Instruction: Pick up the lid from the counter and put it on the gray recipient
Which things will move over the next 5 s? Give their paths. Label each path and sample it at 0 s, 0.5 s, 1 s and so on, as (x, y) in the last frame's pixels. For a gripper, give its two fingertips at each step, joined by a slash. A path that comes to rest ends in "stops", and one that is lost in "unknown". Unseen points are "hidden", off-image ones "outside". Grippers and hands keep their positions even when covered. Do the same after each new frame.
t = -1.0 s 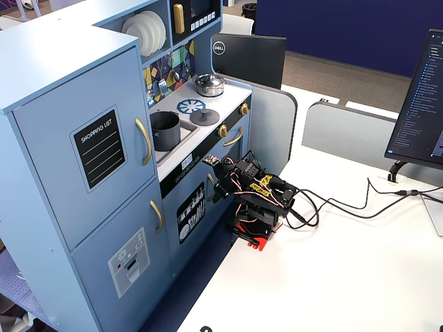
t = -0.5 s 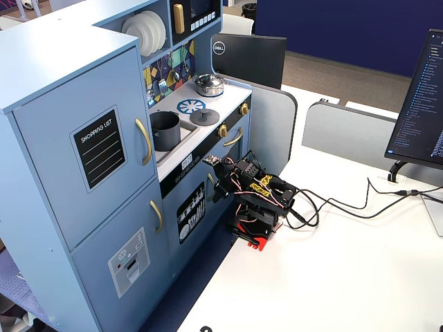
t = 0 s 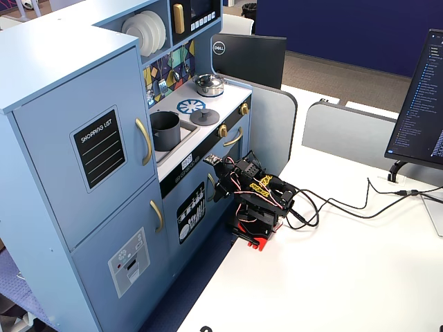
gray pot lid: (205, 117) (205, 117) (205, 117) (205, 117) (205, 117) (204, 117) (194, 111) (181, 104) (172, 105) (166, 113) (163, 118)
black robot gripper: (214, 201)/(216, 202) (207, 167)/(209, 165) (203, 143)/(206, 141) (199, 120)/(202, 118) (196, 114)/(201, 110) (195, 112)/(199, 110) (185, 106)/(188, 104) (173, 99)/(176, 97) (163, 101)/(166, 99) (155, 109)/(157, 107) (150, 116)/(153, 112)

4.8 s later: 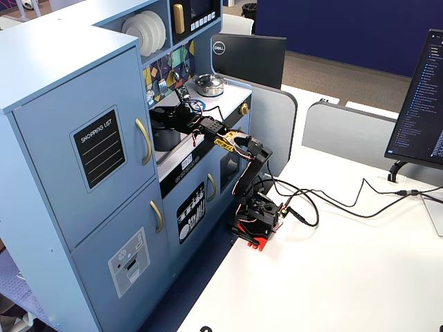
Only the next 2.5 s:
black robot gripper: (150, 114)/(152, 112) (150, 118)/(155, 111) (150, 124)/(154, 116) (191, 158)/(194, 153) (207, 201)/(209, 201) (215, 203)/(217, 204)

